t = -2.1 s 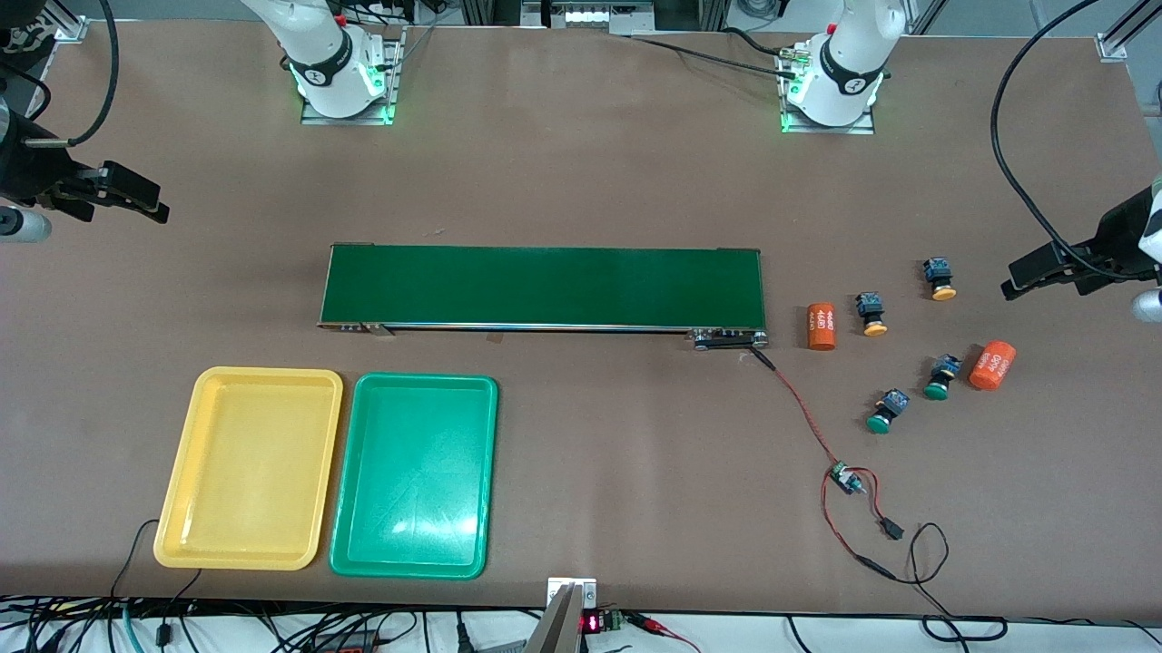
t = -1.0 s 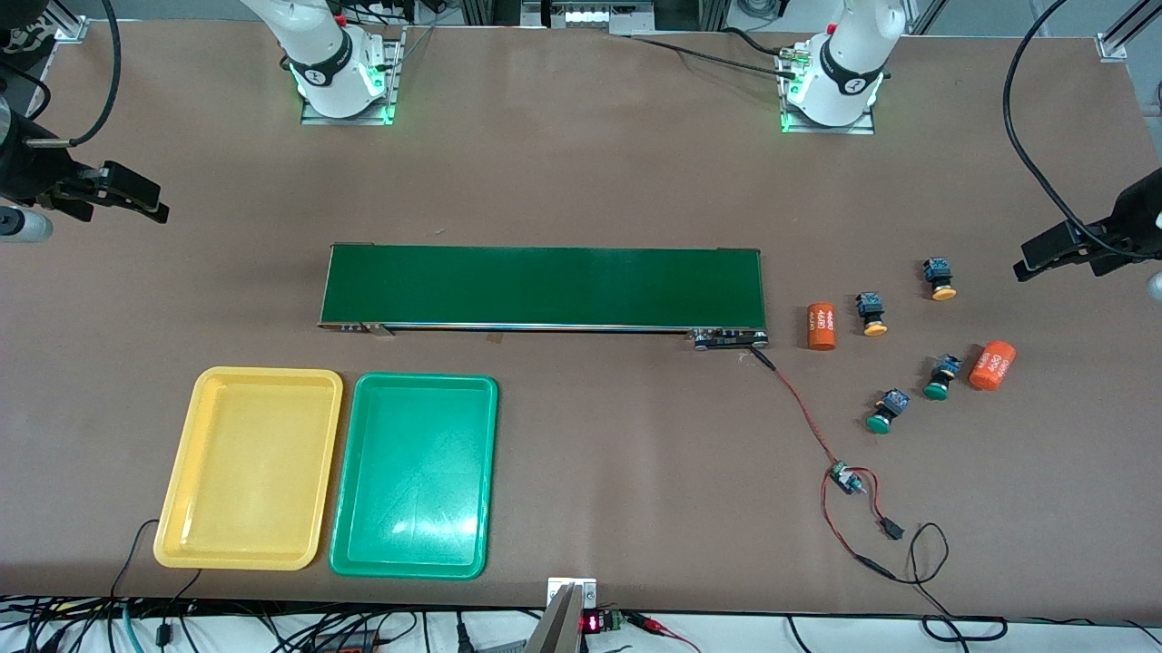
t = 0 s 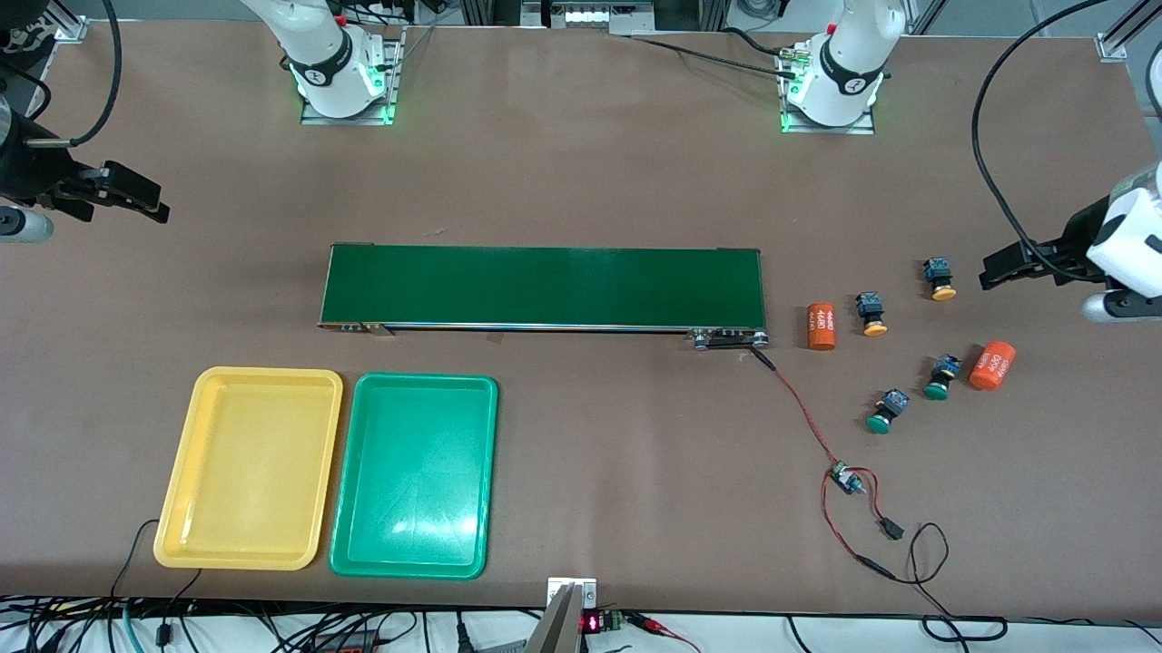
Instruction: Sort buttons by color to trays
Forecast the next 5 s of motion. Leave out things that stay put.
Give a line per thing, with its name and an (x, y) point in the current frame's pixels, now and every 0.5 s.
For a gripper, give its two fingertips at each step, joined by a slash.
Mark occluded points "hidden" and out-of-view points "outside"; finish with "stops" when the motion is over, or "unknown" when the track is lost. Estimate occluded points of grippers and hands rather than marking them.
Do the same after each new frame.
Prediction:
orange cylinder: (821, 326) (821, 326) (821, 326) (821, 326) (821, 326) (821, 326) (821, 326) (822, 326) (803, 312) (752, 285) (736, 281)
robot's left gripper: (984, 283)/(1052, 279) (931, 294)/(993, 293) (854, 310)/(910, 315) (821, 297)/(872, 301) (796, 291)/(843, 296) (794, 308)/(839, 316) (802, 316)/(842, 324) (811, 320)/(834, 324) (793, 290)/(817, 303) (757, 264)/(771, 287) (741, 266)/(747, 291)
robot's right gripper: (95, 216)/(164, 217) (95, 216)/(164, 217) (95, 216)/(164, 217) (95, 216)/(164, 217) (95, 216)/(164, 217) (95, 216)/(164, 217) (95, 217)/(164, 218) (115, 235)/(182, 235) (151, 256)/(223, 250) (145, 257)/(218, 251) (132, 259)/(205, 256)

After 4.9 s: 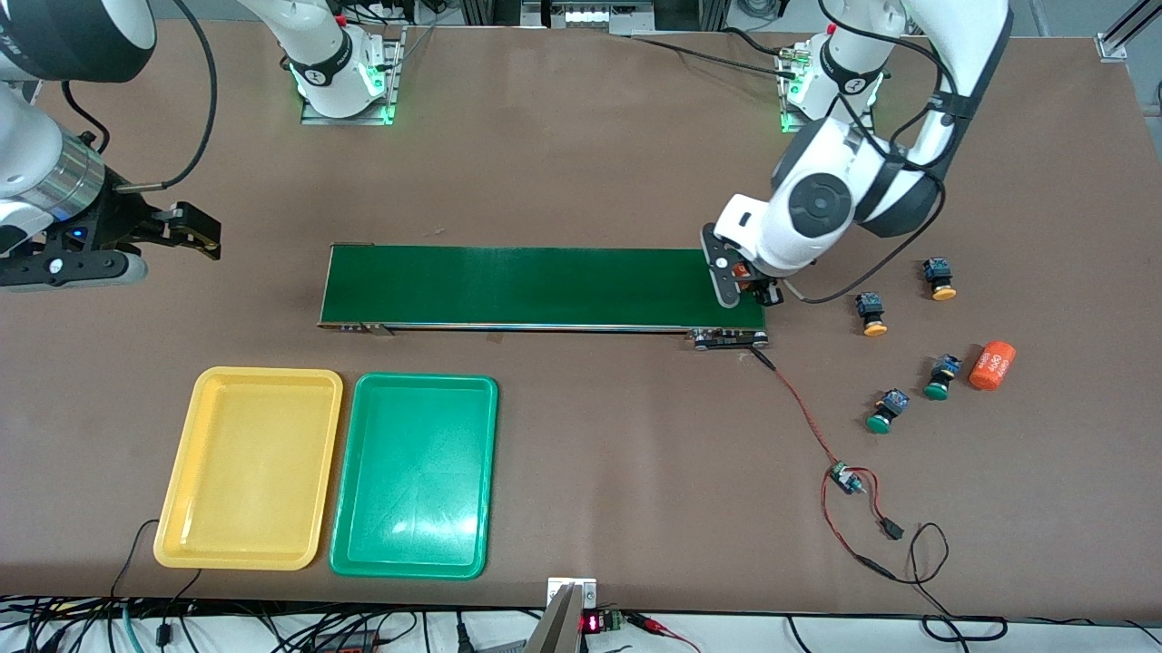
orange cylinder: (739, 278) (727, 292) (715, 287) (703, 283) (692, 282) (681, 282) (670, 281) (659, 281) (647, 281) (636, 281) (624, 281)
green push button: (888, 410) (888, 410) (888, 410) (888, 410) (888, 410) (888, 410) (887, 410) (880, 408) (856, 389) (802, 329) (752, 284)
robot's left gripper: (743, 263)/(750, 288) (735, 279)/(739, 304) (723, 273)/(726, 308) (773, 296)/(788, 346) (853, 333)/(884, 377) (895, 373)/(936, 410) (868, 379)/(905, 413) (872, 390)/(891, 407) (851, 370)/(867, 385) (786, 302)/(805, 312) (742, 265)/(761, 271)
robot's right gripper: (141, 259)/(214, 254) (110, 259)/(181, 259) stops

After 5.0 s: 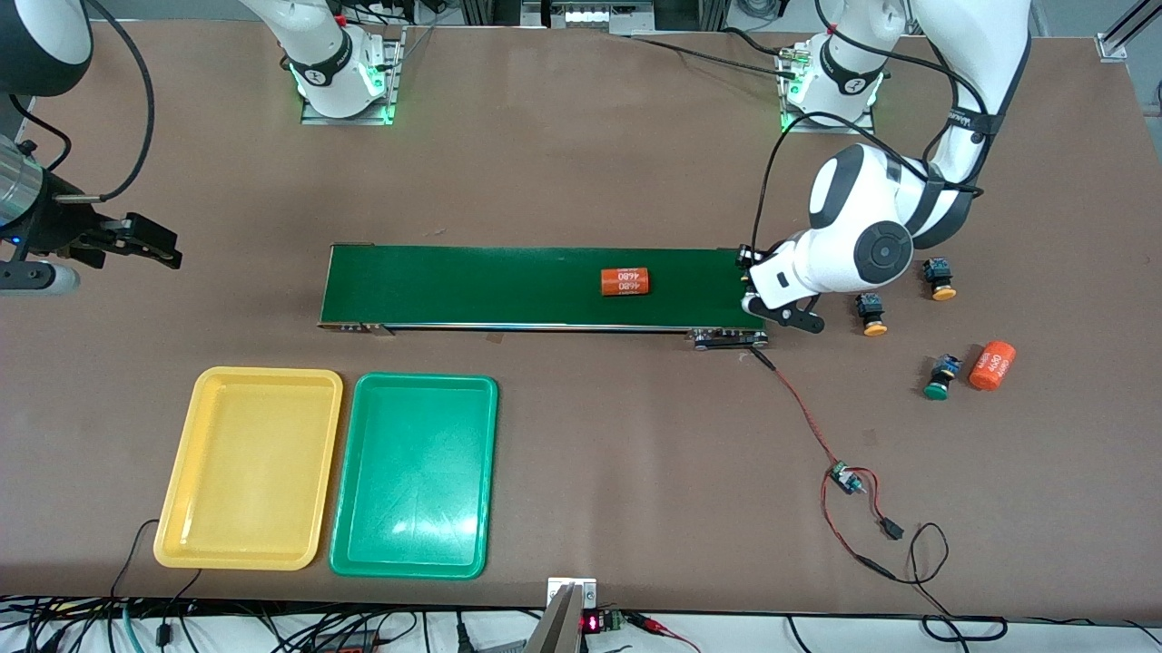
orange cylinder: (625, 281) (613, 281) (603, 281) (592, 281) (581, 281) (570, 281) (559, 281) (549, 281) (537, 281) (528, 280) (518, 279)
green push button: (753, 285) (731, 278) (722, 285) (713, 286) (703, 287) (692, 287) (682, 287) (670, 287) (660, 287) (650, 287) (640, 287)
yellow push button: (871, 314) (871, 314) (871, 314) hidden hidden (871, 314) (871, 314) (871, 314) (864, 313) (810, 300) (756, 288)
robot's left gripper: (743, 266)/(762, 272) (724, 265)/(744, 273) (715, 270)/(740, 281) (749, 279)/(796, 295) (863, 318)/(910, 322) (882, 318)/(924, 319) (865, 309)/(906, 311) (852, 312)/(892, 313) (854, 308)/(872, 309) (844, 307)/(863, 310) (741, 274)/(762, 279)

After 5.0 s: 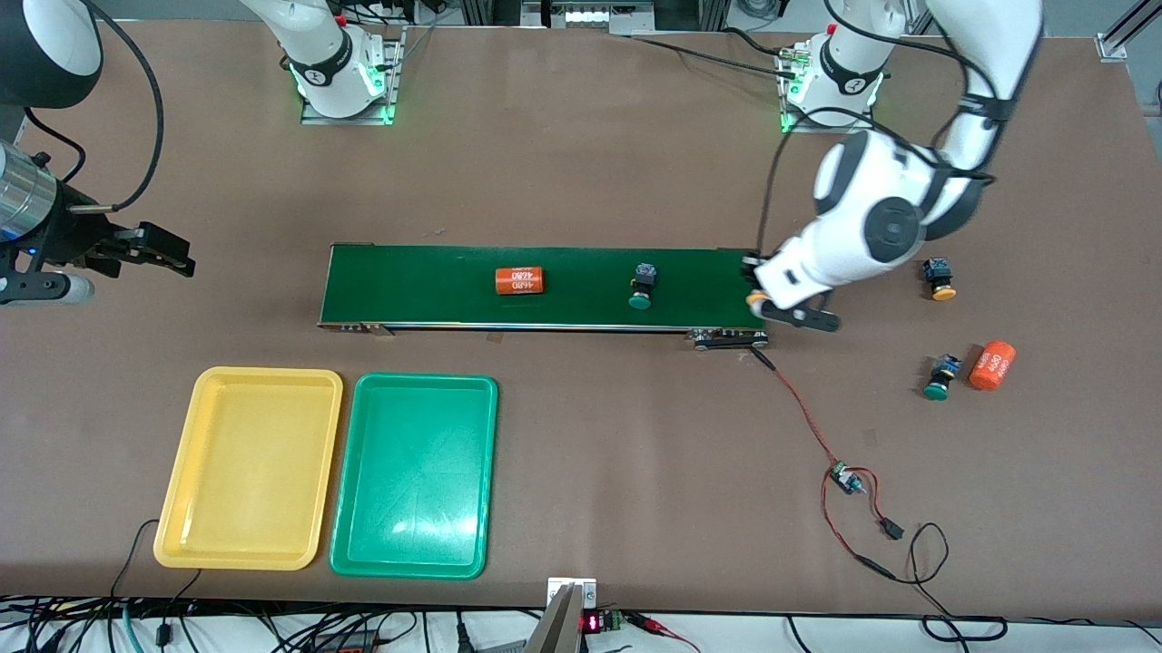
orange cylinder: (519, 279) (509, 279) (497, 279) (487, 279) (473, 279) (461, 279) (451, 279) (441, 279) (429, 279) (416, 279) (406, 279)
green push button: (641, 287) (632, 287) (621, 287) (610, 285) (596, 285) (585, 285) (574, 285) (564, 285) (551, 285) (538, 285) (529, 285)
yellow push button: (759, 288) (725, 287) (712, 293) (704, 295) (690, 296) (679, 295) (668, 295) (657, 294) (645, 294) (632, 294) (622, 294)
green push button: (941, 377) (941, 377) (941, 377) (941, 377) (941, 377) (941, 377) (941, 377) (941, 377) (940, 376) (922, 367) (866, 339)
robot's left gripper: (748, 277)/(769, 282) (708, 266)/(728, 272) (704, 282)/(726, 288) (744, 305)/(792, 315) (867, 327)/(916, 347) (915, 342)/(958, 369) (926, 357)/(965, 385) (925, 358)/(963, 387) (925, 364)/(957, 390) (933, 372)/(945, 383) (921, 359)/(934, 371)
robot's right gripper: (121, 271)/(189, 270) (123, 268)/(190, 268) (139, 267)/(205, 265) (159, 246)/(225, 243) (173, 228)/(236, 225) (285, 202)/(346, 202) (332, 201)/(391, 203) (370, 218)/(426, 220) (406, 234)/(458, 237) (425, 237)/(474, 240) (430, 240)/(478, 244)

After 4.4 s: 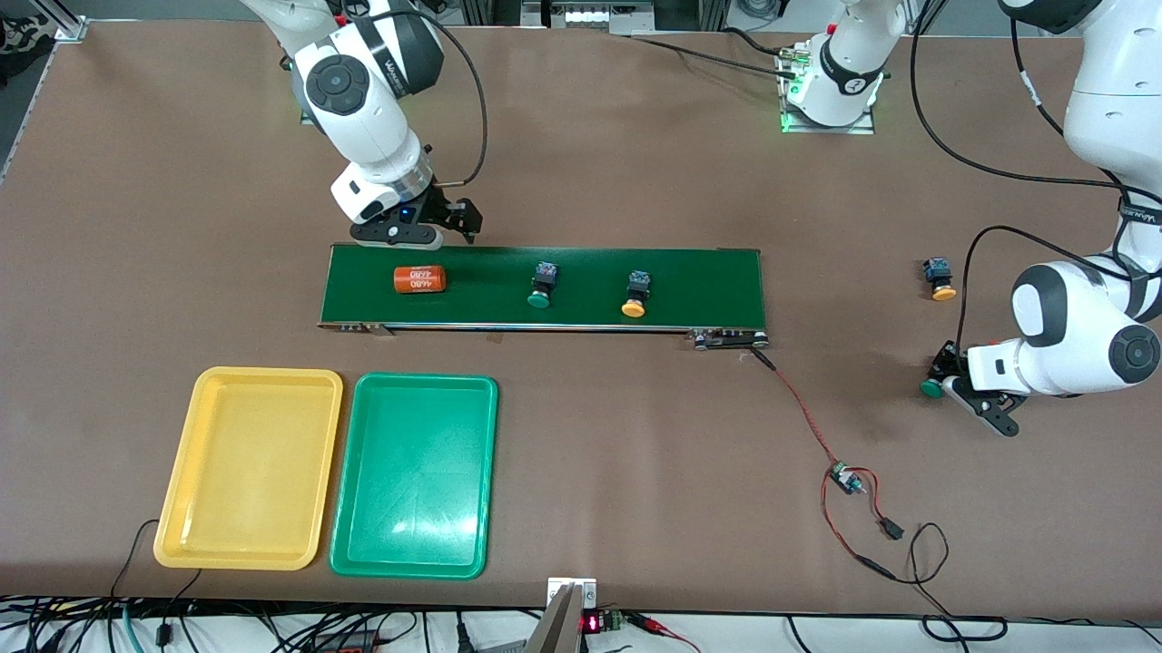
orange cylinder: (419, 279) (409, 279) (399, 279) (389, 279) (377, 278) (365, 278) (355, 278) (345, 278) (335, 278) (324, 278) (299, 286)
green push button: (541, 285) (532, 285) (522, 285) (512, 285) (501, 285) (489, 285) (479, 285) (469, 285) (458, 287) (435, 300) (401, 342)
yellow push button: (635, 294) (625, 294) (615, 294) (605, 294) (594, 294) (583, 294) (573, 294) (563, 294) (552, 293) (542, 292) (531, 292)
green push button: (939, 375) (883, 348) (827, 320) (771, 292) (750, 288) (731, 287) (727, 288) (719, 288) (708, 288) (698, 288) (688, 288)
robot's left gripper: (932, 372)/(946, 383) (932, 371)/(944, 383) (874, 325)/(889, 335) (771, 287)/(787, 294) (743, 281)/(759, 287) (726, 289)/(742, 294) (719, 289)/(742, 294) (717, 296)/(764, 308) (784, 323)/(831, 329) (862, 323)/(906, 318) (888, 299)/(927, 290)
robot's right gripper: (418, 236)/(468, 240) (429, 239)/(478, 243) (425, 244)/(474, 247) (422, 254)/(473, 255) (433, 264)/(483, 266) (435, 270)/(484, 272) (434, 271)/(483, 274) (437, 277)/(484, 280) (444, 287)/(475, 289) (429, 307)/(452, 308) (378, 352)/(403, 351)

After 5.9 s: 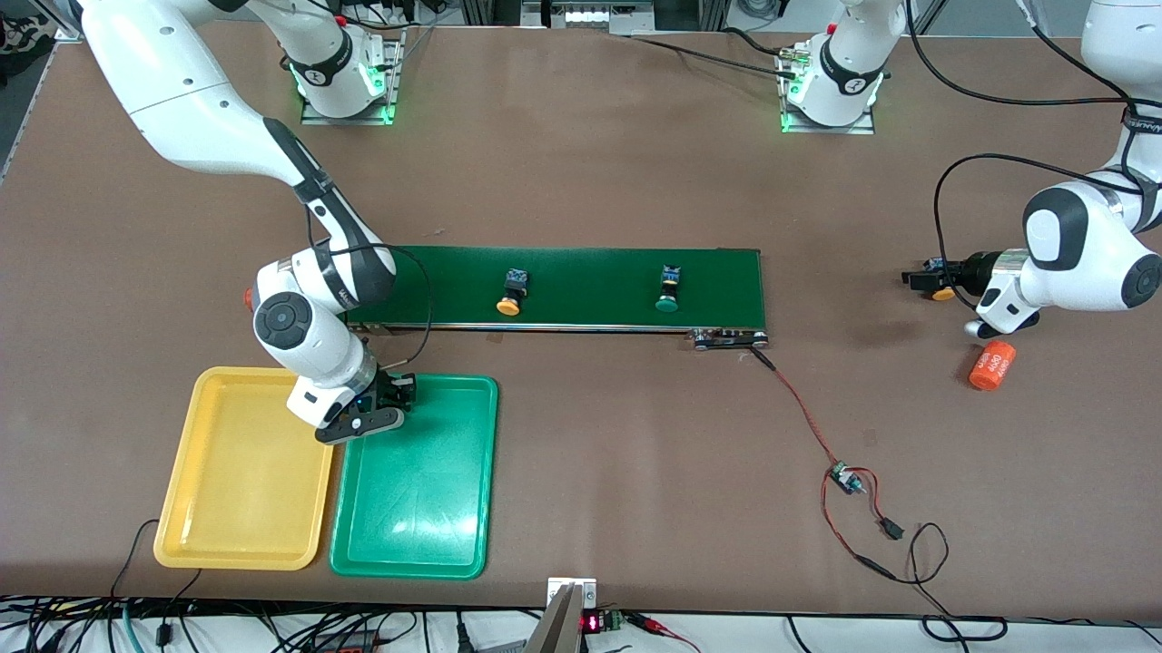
yellow push button: (512, 292) (499, 292) (487, 292) (476, 292) (464, 292) (454, 292) (446, 291) (438, 289) (431, 287) (408, 293) (376, 303)
green push button: (668, 288) (655, 288) (643, 288) (632, 288) (621, 288) (611, 288) (601, 288) (591, 287) (580, 287) (568, 287) (561, 287)
yellow push button: (939, 279) (939, 279) (939, 279) (940, 279) (937, 281) (903, 289) (846, 293) (795, 284) (744, 275) (735, 276) (733, 279)
robot's left gripper: (904, 277)/(942, 267) (909, 274)/(949, 267) (918, 277)/(958, 272) (917, 275)/(950, 273) (924, 274)/(942, 274) (897, 282)/(917, 286) (829, 289)/(848, 298) (773, 285)/(792, 296) (735, 271)/(754, 281) (725, 271)/(745, 278) (720, 276)/(747, 286)
robot's right gripper: (383, 414)/(405, 408) (377, 418)/(408, 410) (371, 416)/(420, 404) (380, 335)/(436, 331) (374, 299)/(429, 305) (394, 284)/(444, 296) (406, 275)/(453, 286) (417, 279)/(462, 289) (430, 289)/(450, 293) (418, 298)/(439, 302) (344, 329)/(368, 331)

